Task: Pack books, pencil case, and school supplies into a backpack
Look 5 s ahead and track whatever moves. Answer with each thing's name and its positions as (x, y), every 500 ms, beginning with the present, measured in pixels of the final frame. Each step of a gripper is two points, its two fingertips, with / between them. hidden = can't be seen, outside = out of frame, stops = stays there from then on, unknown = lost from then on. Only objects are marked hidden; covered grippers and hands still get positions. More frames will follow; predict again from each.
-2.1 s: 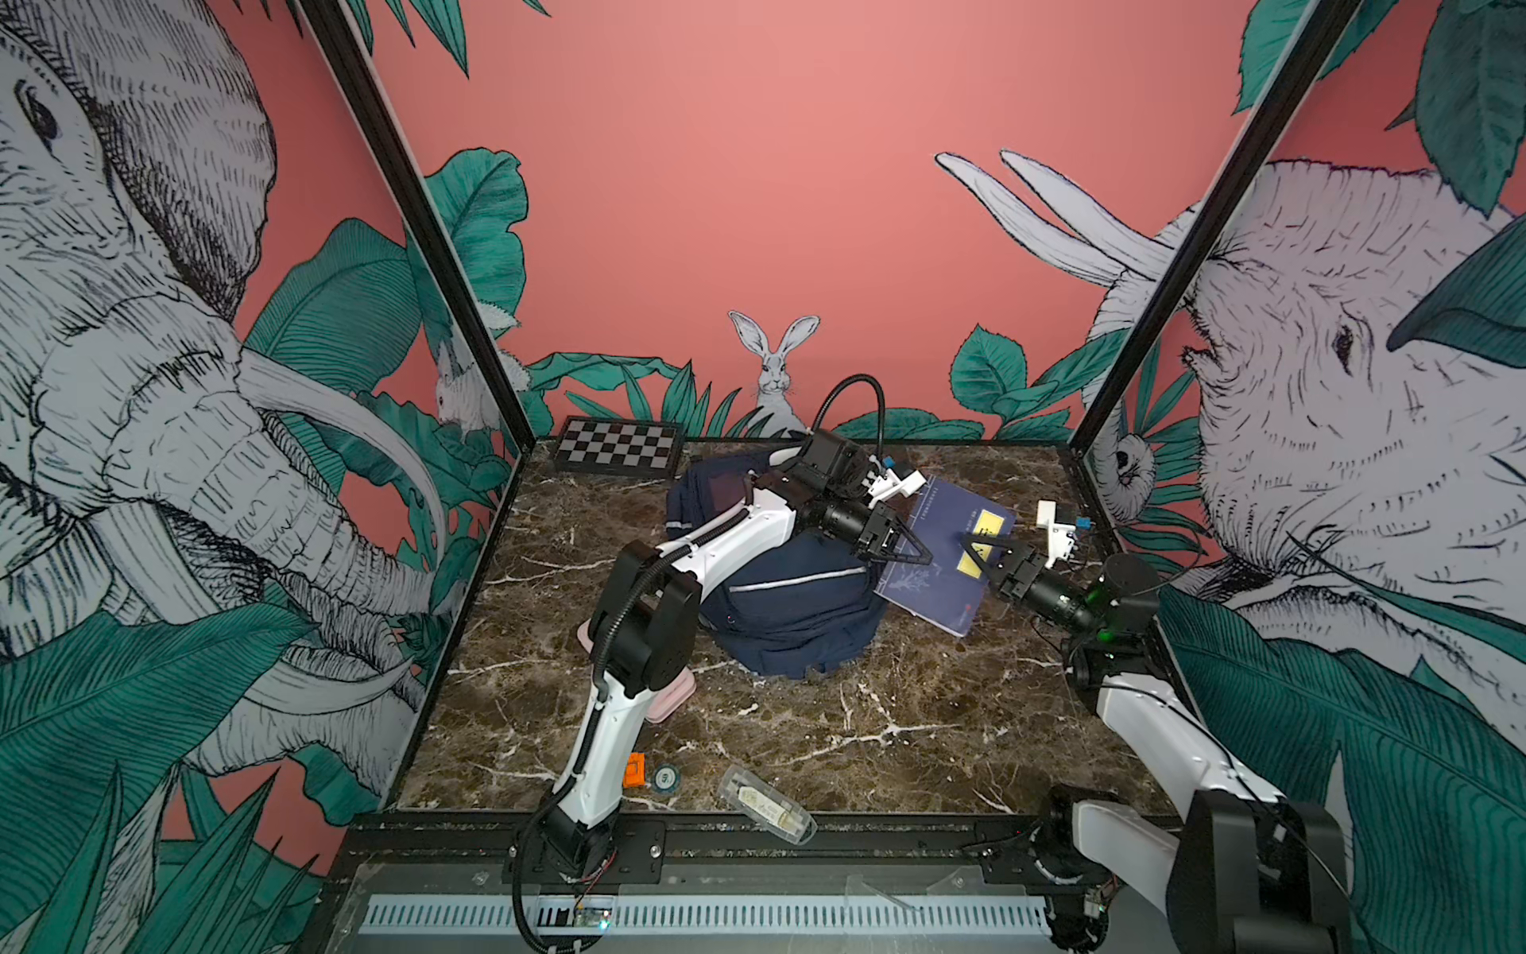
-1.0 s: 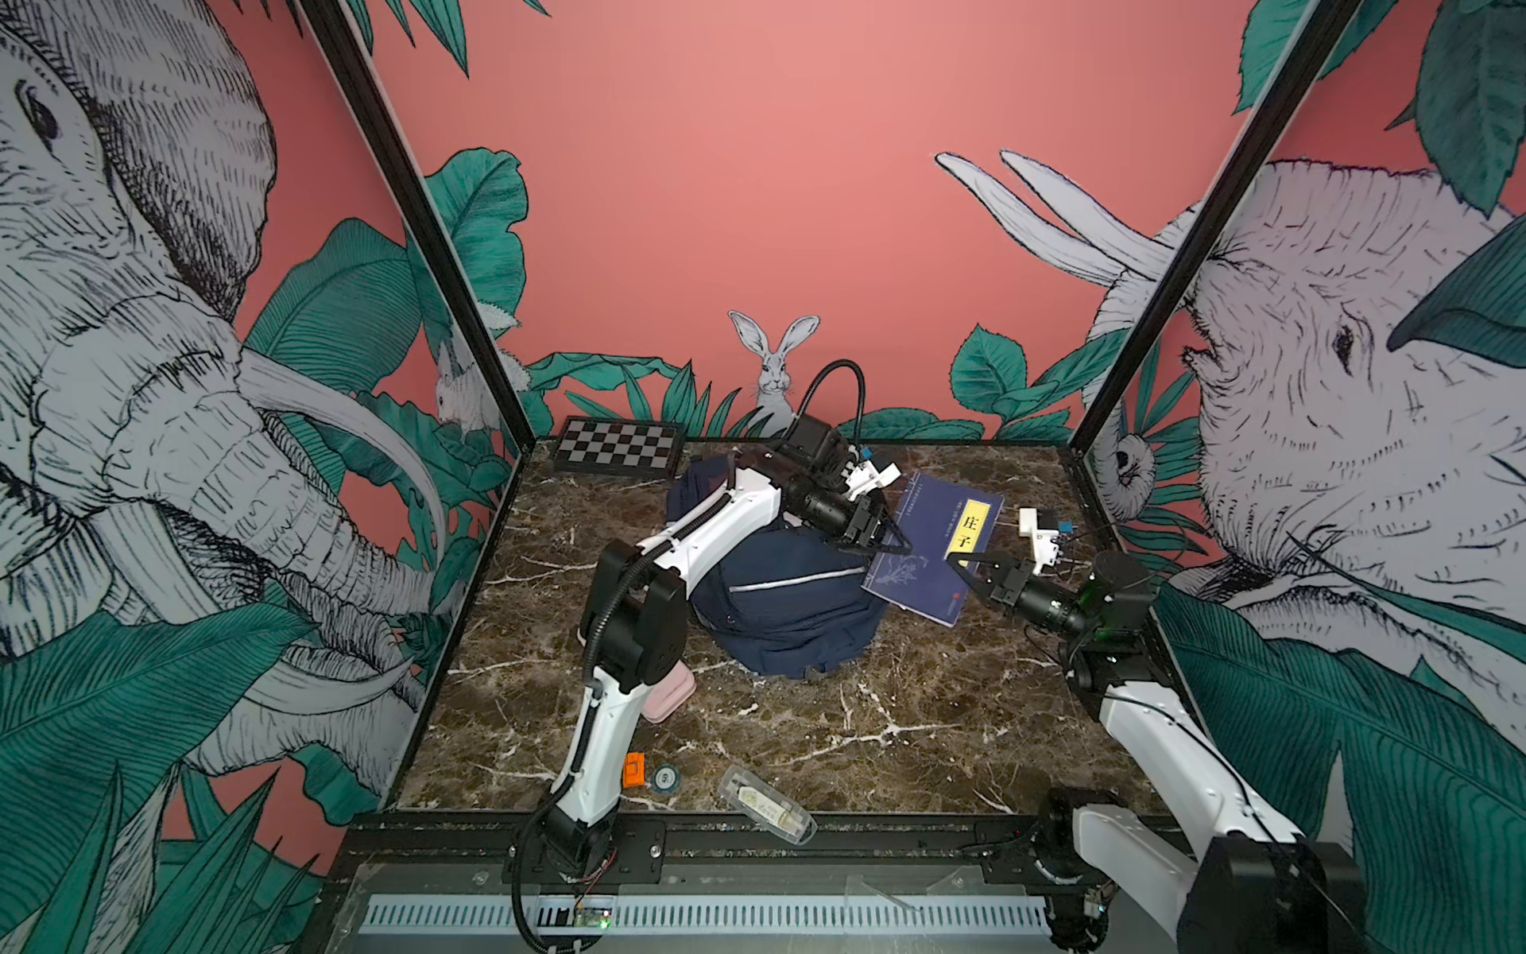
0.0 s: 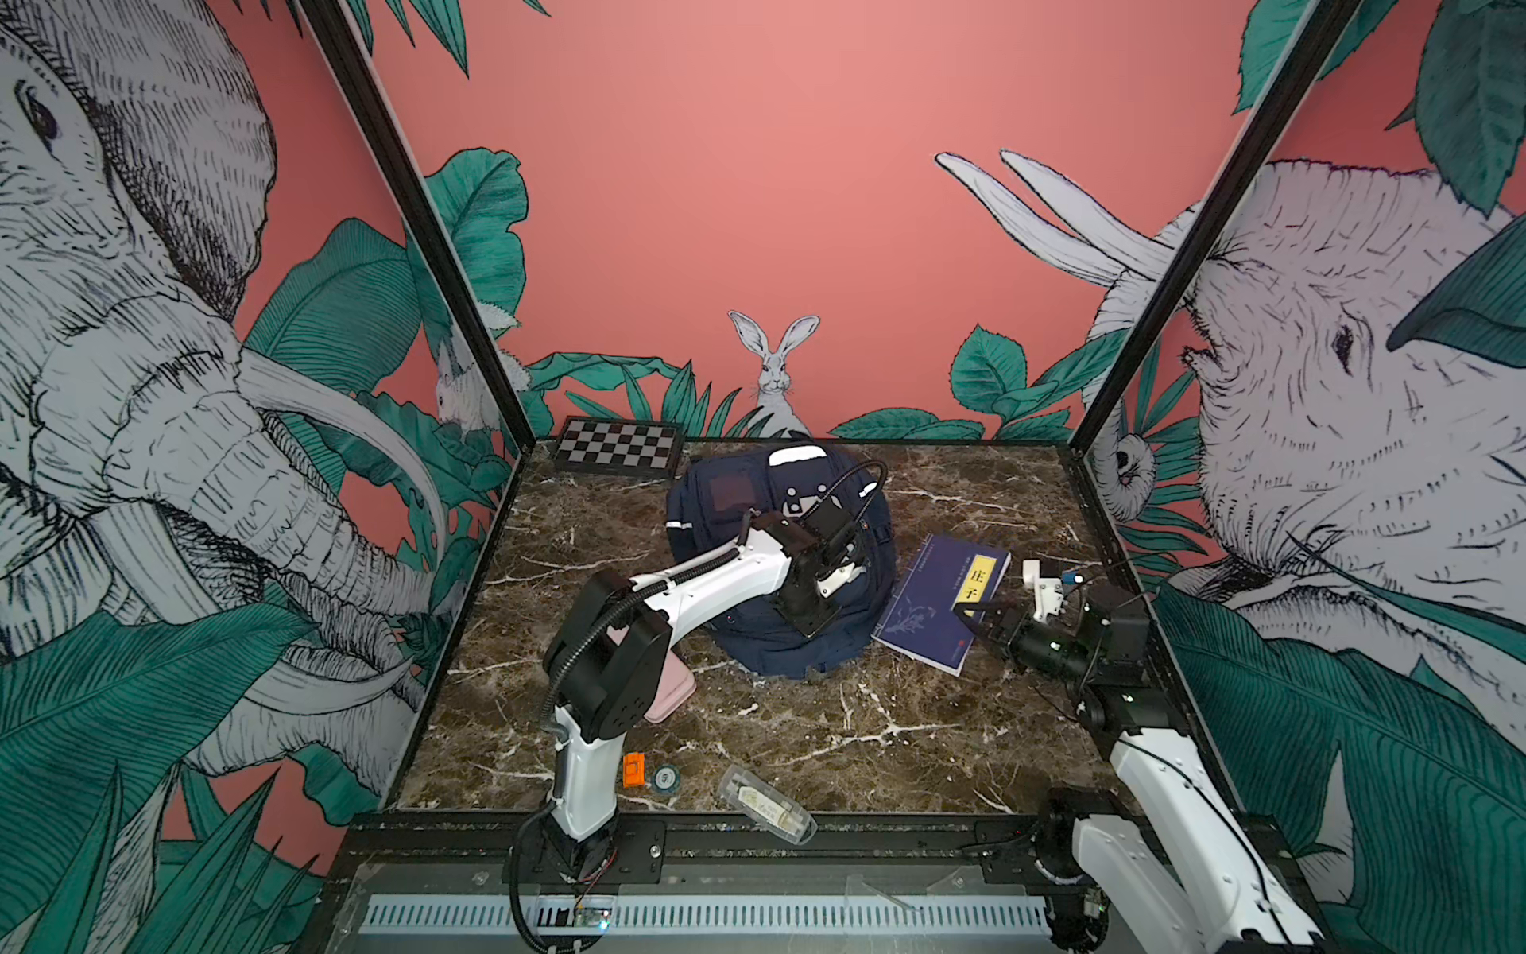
purple book with yellow label: (942, 601) (939, 606) (939, 606) (939, 606) (894, 598) (846, 549) (823, 525) hidden hidden hidden hidden
left gripper: (820, 632)/(832, 622) (825, 634)/(837, 625) (827, 632)/(839, 622) (837, 584)/(846, 577) (835, 556)/(844, 549) (835, 549)/(844, 541) (832, 544)/(842, 537) (832, 534)/(842, 527) (818, 529)/(827, 522) (806, 534)/(815, 527) (829, 601)/(839, 594)
right gripper: (956, 606)/(958, 615) (954, 608)/(956, 618) (954, 608)/(956, 618) (951, 611)/(954, 620) (906, 601)/(908, 610) (858, 551)/(861, 560) (837, 532)/(837, 541) (818, 539)/(818, 551) (811, 539)/(808, 558) (842, 553)/(839, 565) (908, 598)/(903, 614)

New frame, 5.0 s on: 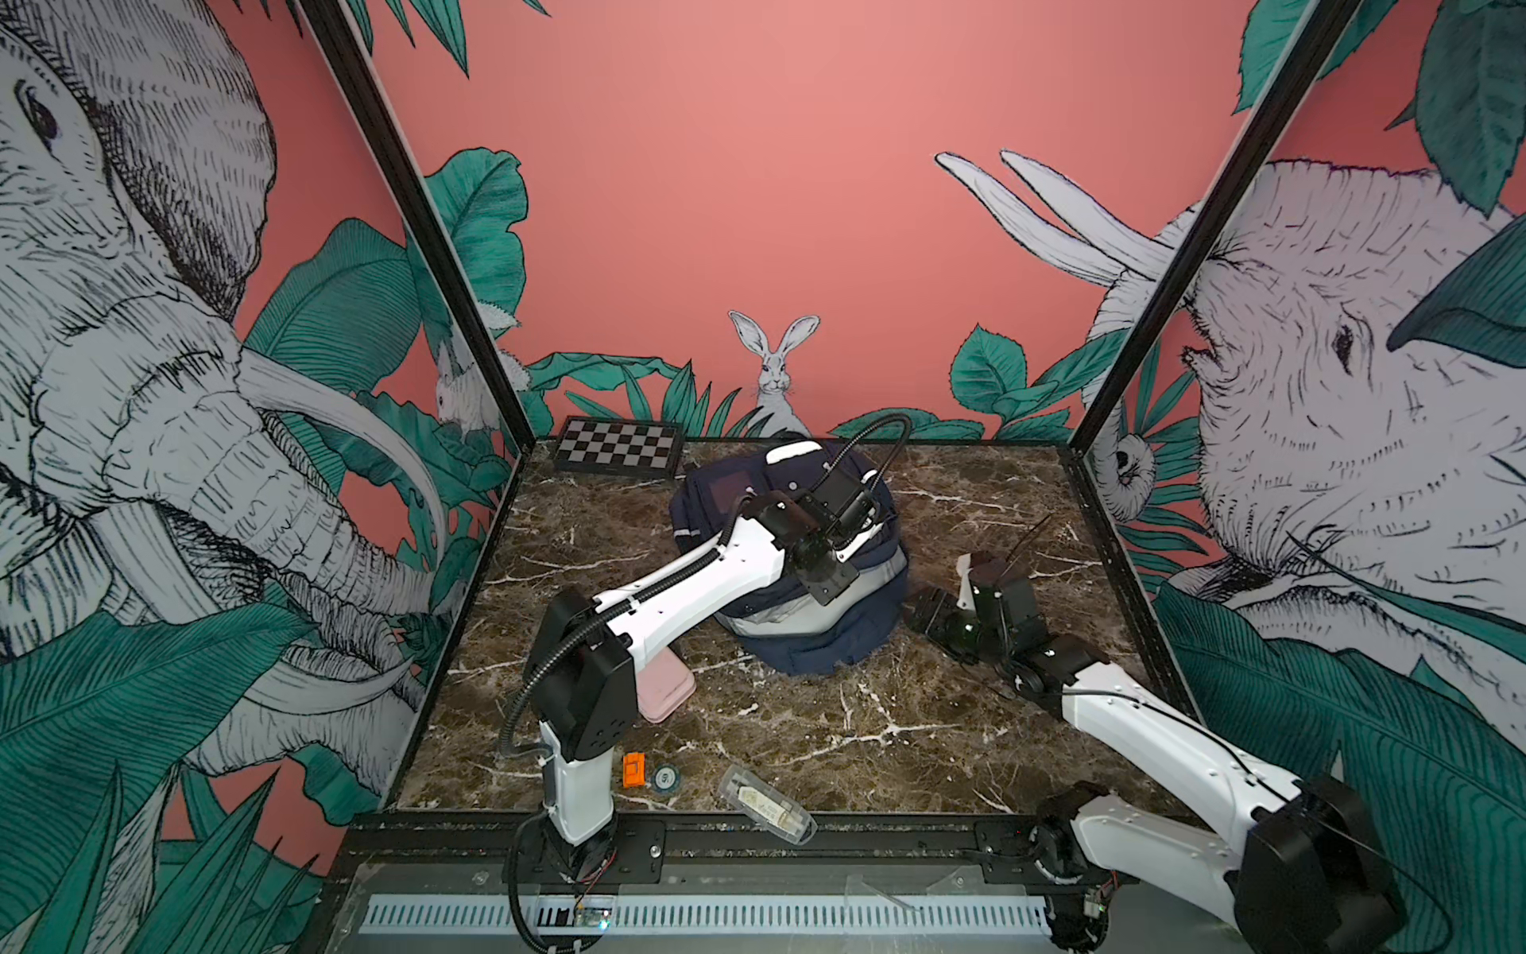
navy blue backpack: (789, 556) (787, 558) (787, 558) (788, 558) (789, 558) (791, 558) (802, 555) (815, 552) (820, 547) stops
left gripper: (830, 599)/(839, 591) (820, 639)/(835, 627) (758, 634)/(782, 622) (697, 630)/(720, 627) (682, 619)/(703, 614) (678, 607)/(700, 600) (733, 630)/(753, 615) (795, 653)/(816, 635) (776, 634)/(794, 617) (728, 600)/(741, 588) (709, 595)/(721, 583)
right gripper: (908, 596)/(904, 613) (904, 615)/(899, 630) (883, 620)/(880, 635) (858, 624)/(859, 641) (847, 627)/(849, 647) (848, 629)/(851, 648) (901, 603)/(904, 621) (920, 583)/(921, 600) (864, 601)/(866, 618) (788, 631)/(792, 648) (741, 640)/(747, 657)

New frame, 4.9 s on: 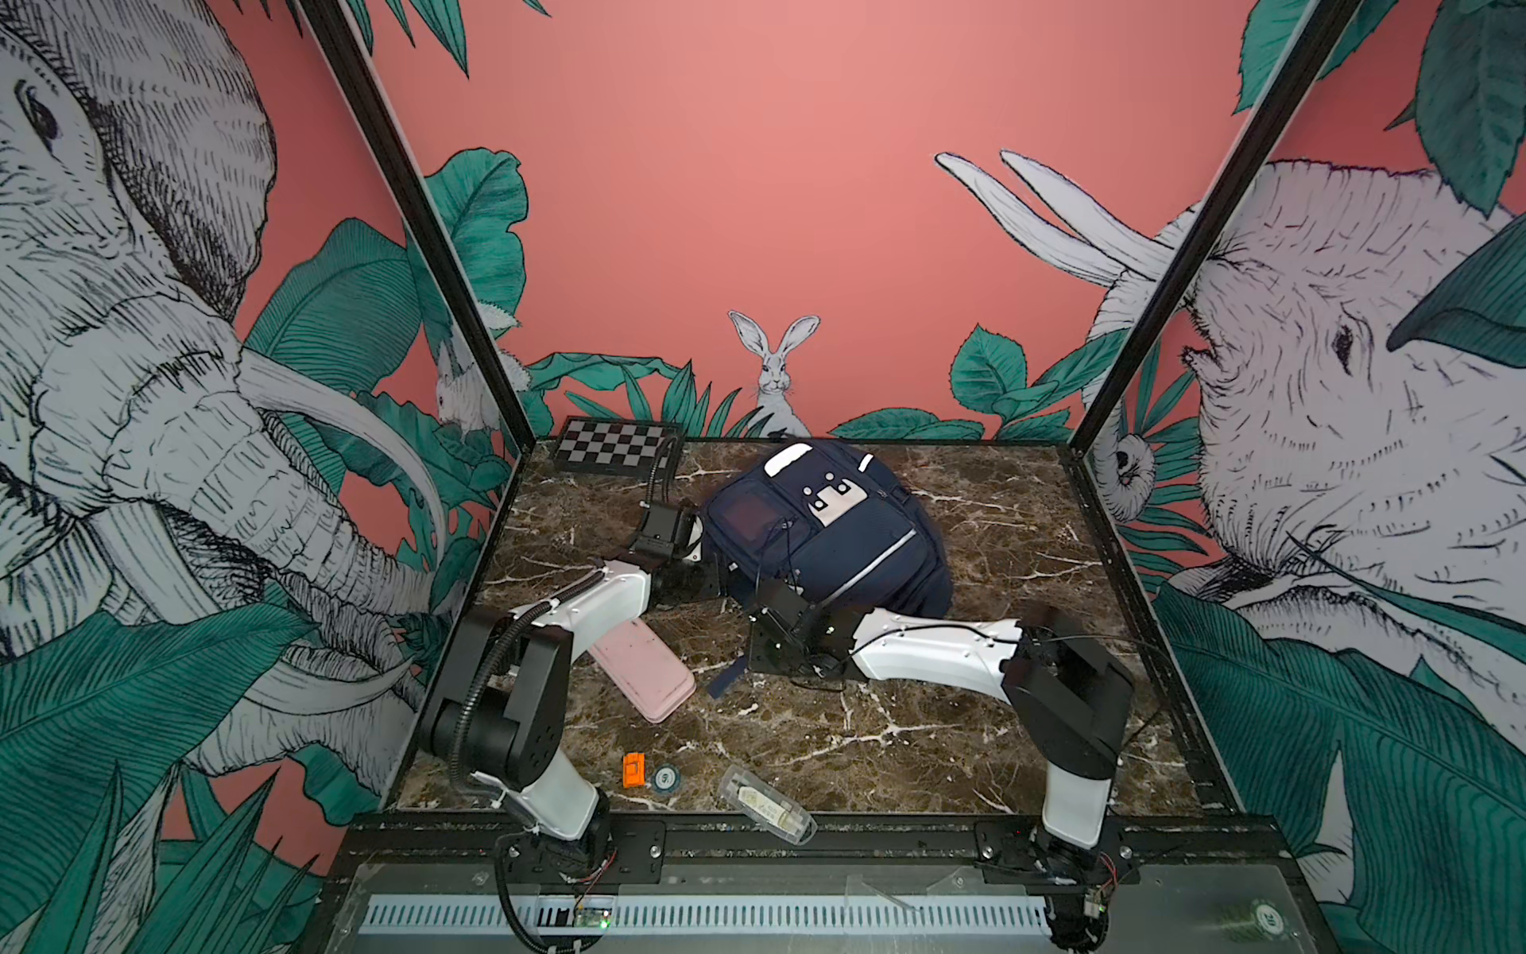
navy blue backpack: (825, 541) (828, 539) (834, 536) (840, 533) (850, 531) stops
left gripper: (708, 596)/(720, 584) (716, 593)/(728, 581) (739, 604)/(748, 590) (762, 615)/(769, 599) (777, 619)/(785, 602) (777, 614)/(785, 598) (777, 610)/(785, 593) (777, 608)/(786, 591) (779, 606)/(789, 590) (778, 599)/(786, 584) (769, 595)/(776, 580)
right gripper: (744, 644)/(749, 661) (739, 626)/(748, 643) (790, 621)/(799, 636) (842, 615)/(850, 629) (842, 645)/(852, 657) (837, 656)/(848, 667) (832, 667)/(844, 677) (831, 674)/(843, 684) (836, 673)/(848, 683) (849, 652)/(859, 663) (854, 639)/(861, 652)

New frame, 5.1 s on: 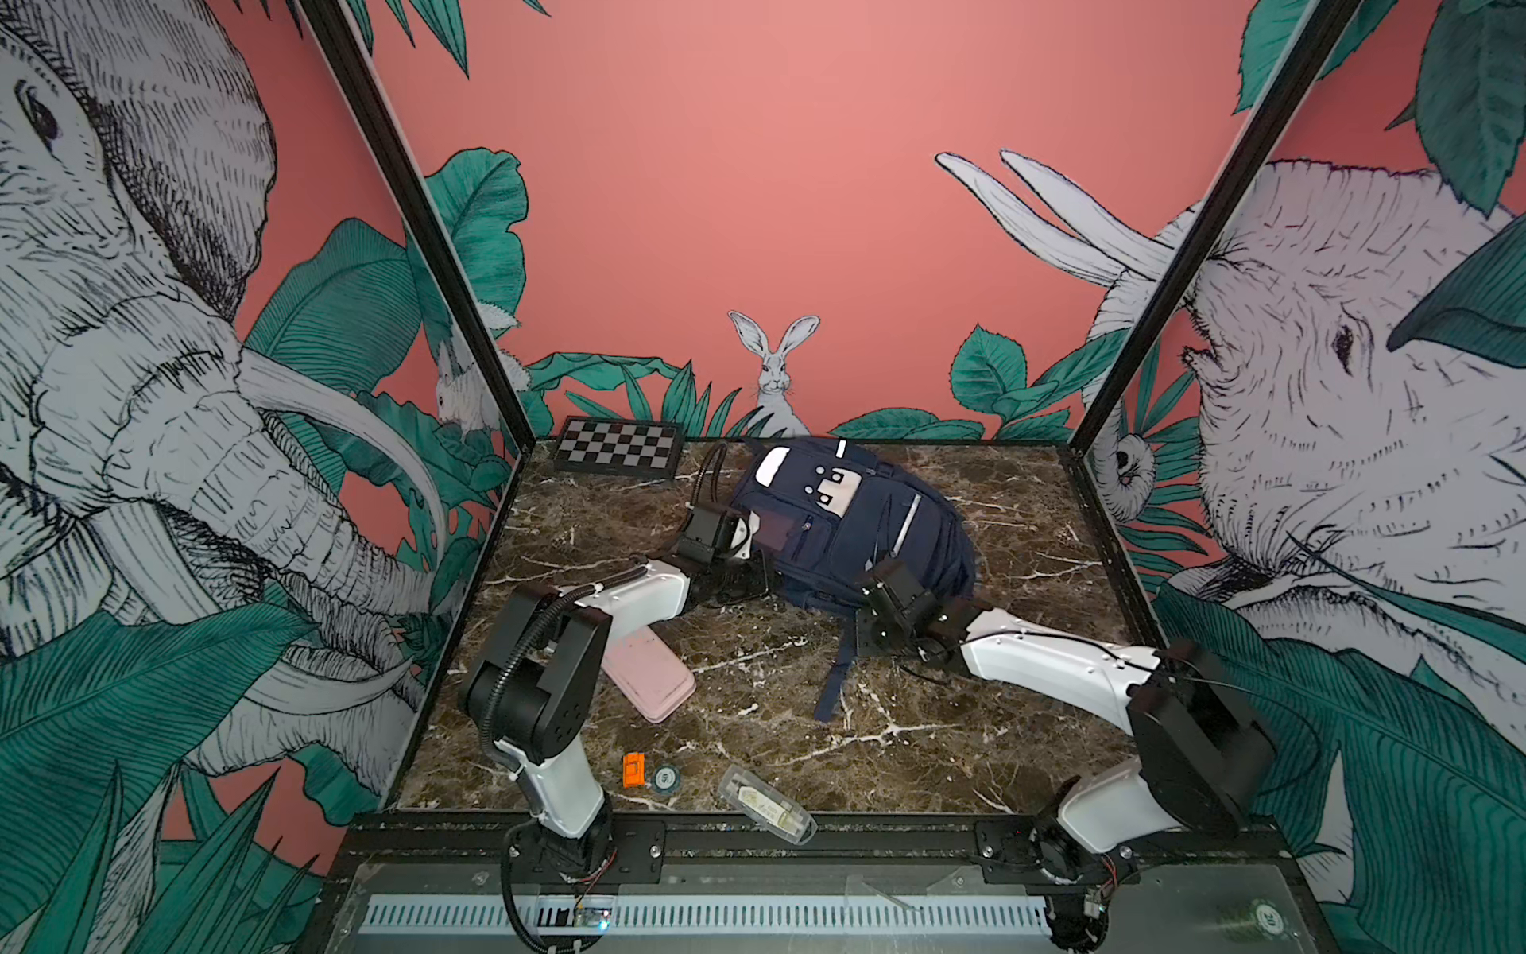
navy blue backpack: (851, 527) (837, 532) (813, 539) (800, 538) (792, 537) (792, 537) (792, 537) (790, 539) (790, 543) (798, 549) (807, 555)
left gripper: (765, 594)/(772, 580) (734, 584)/(741, 570) (706, 582)/(713, 568) (692, 561)/(700, 548) (683, 551)/(690, 538) (718, 574)/(723, 557) (756, 610)/(761, 589) (772, 627)/(776, 605) (764, 634)/(768, 615) (746, 630)/(752, 611) (734, 624)/(741, 607)
right gripper: (854, 637)/(861, 651) (885, 634)/(892, 649) (889, 639)/(897, 653) (877, 642)/(886, 658) (855, 634)/(864, 650) (836, 628)/(847, 645) (835, 631)/(847, 648) (829, 636)/(841, 653) (817, 643)/(829, 660) (839, 641)/(850, 658) (879, 639)/(889, 656)

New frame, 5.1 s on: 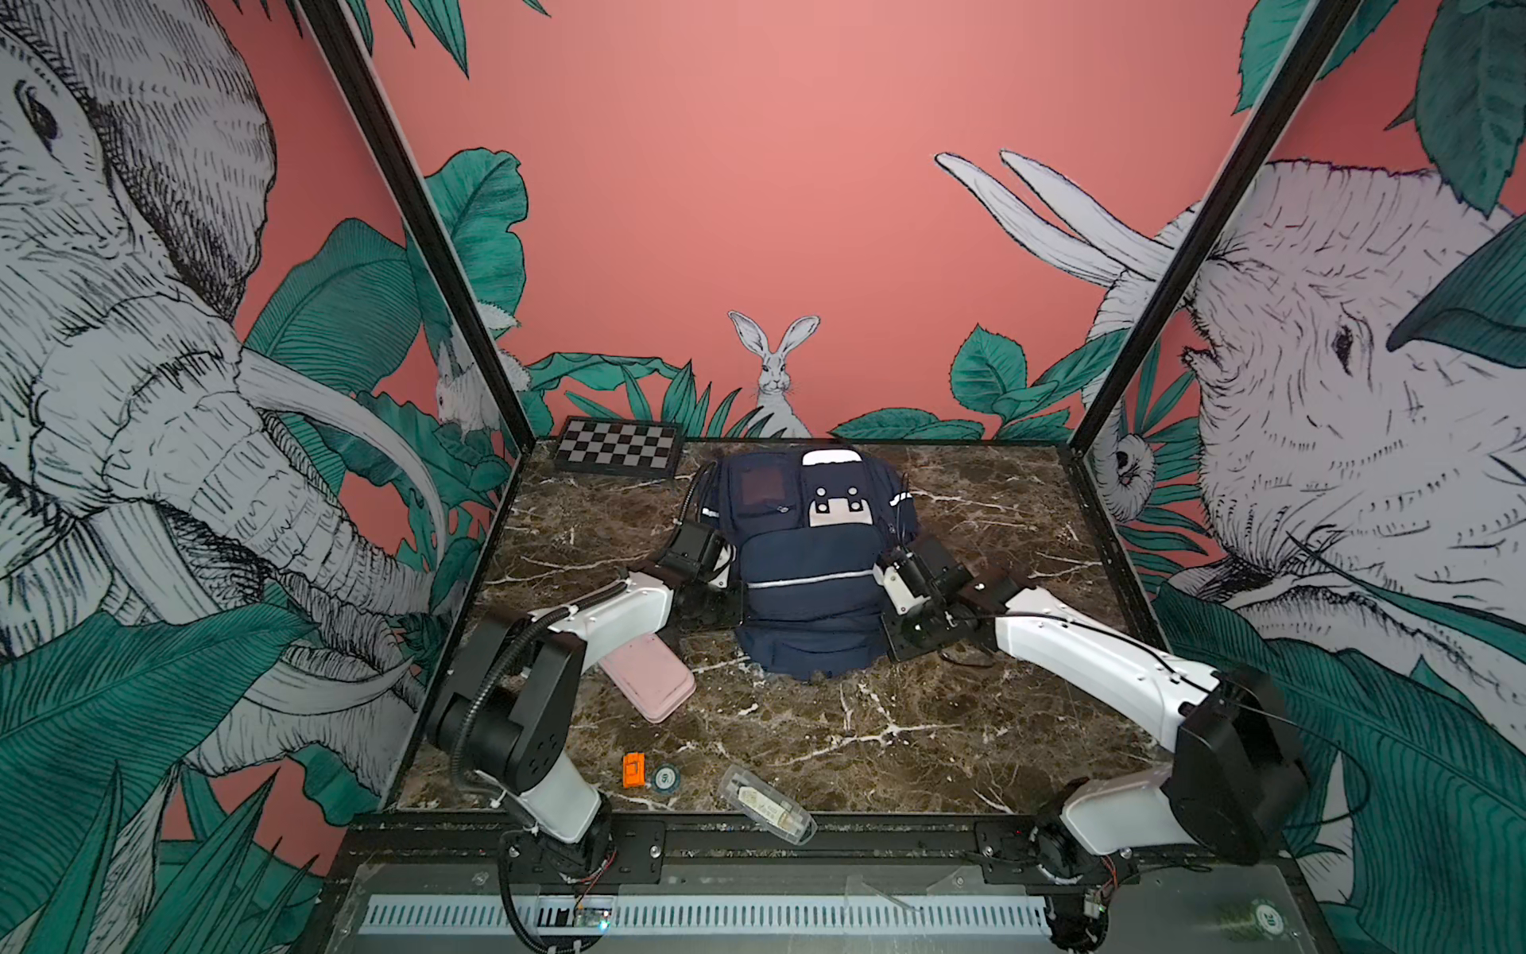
left gripper: (732, 622)/(739, 606) (720, 581)/(729, 567) (733, 588)/(740, 573) (754, 607)/(761, 590) (740, 603)/(747, 587) (725, 596)/(732, 582) (725, 598)/(732, 584) (726, 604)/(733, 589) (731, 617)/(738, 603) stops
right gripper: (887, 639)/(897, 656) (851, 645)/(861, 662) (816, 638)/(826, 654) (797, 631)/(806, 647) (823, 629)/(831, 645) (866, 615)/(874, 632) (888, 609)/(895, 626) (901, 615)/(908, 632) (889, 591)/(896, 608) (877, 571)/(885, 588) (877, 564)/(884, 581)

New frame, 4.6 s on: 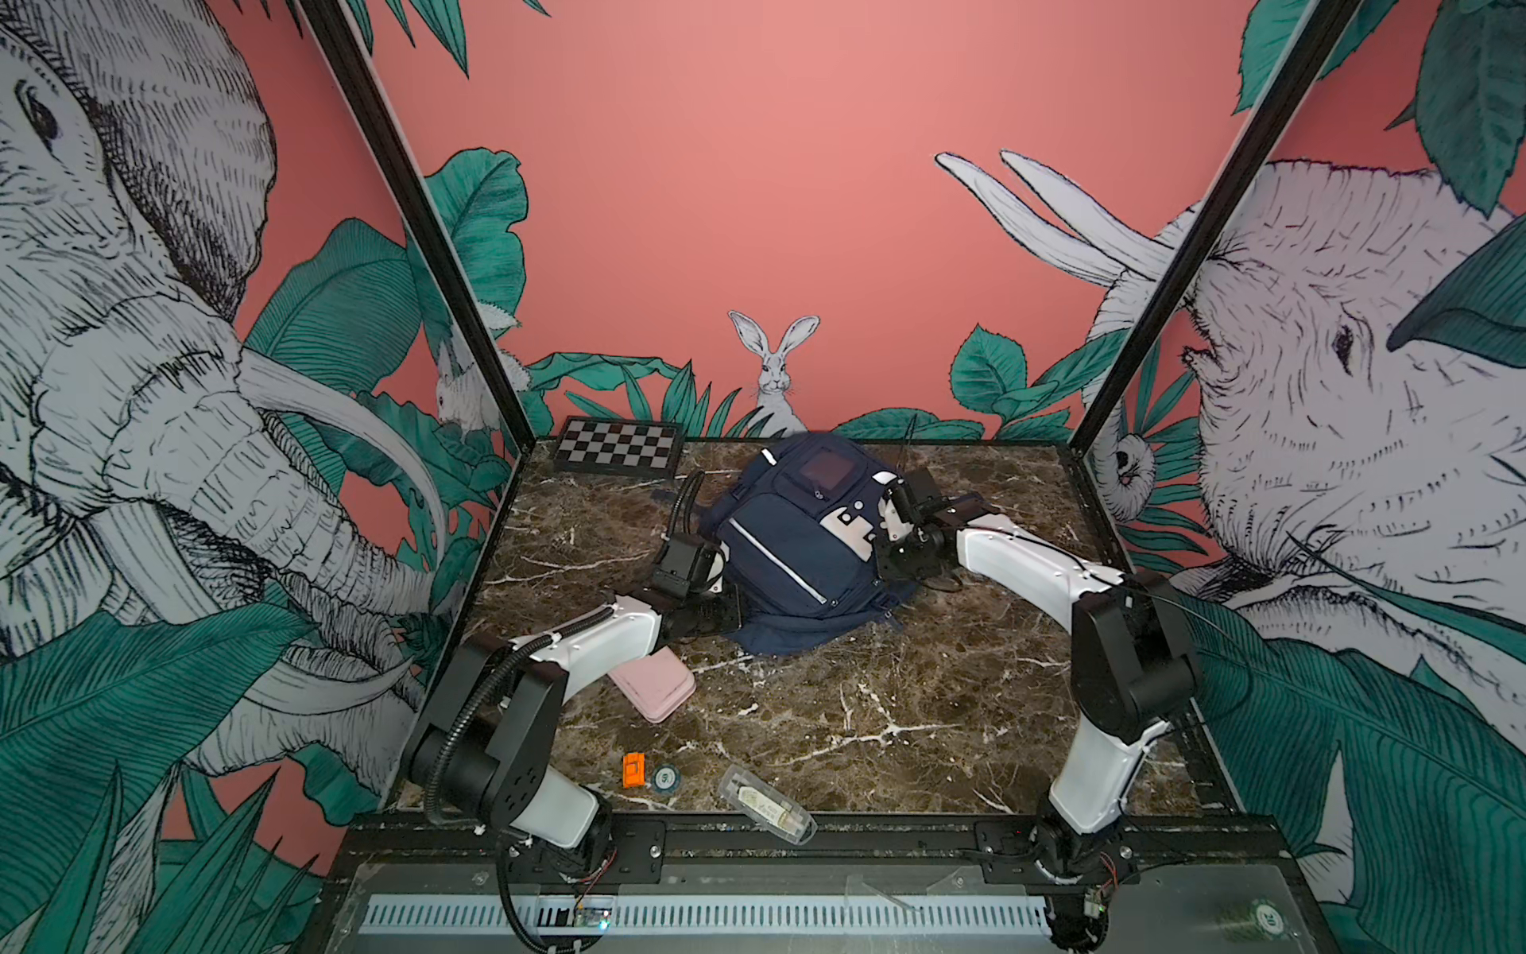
right gripper: (875, 568)/(882, 584) (877, 563)/(885, 580) (880, 558)/(887, 575) (887, 560)/(894, 577) (901, 572)/(908, 589) (872, 576)/(881, 591) (843, 579)/(854, 593) (831, 581)/(843, 595) stops

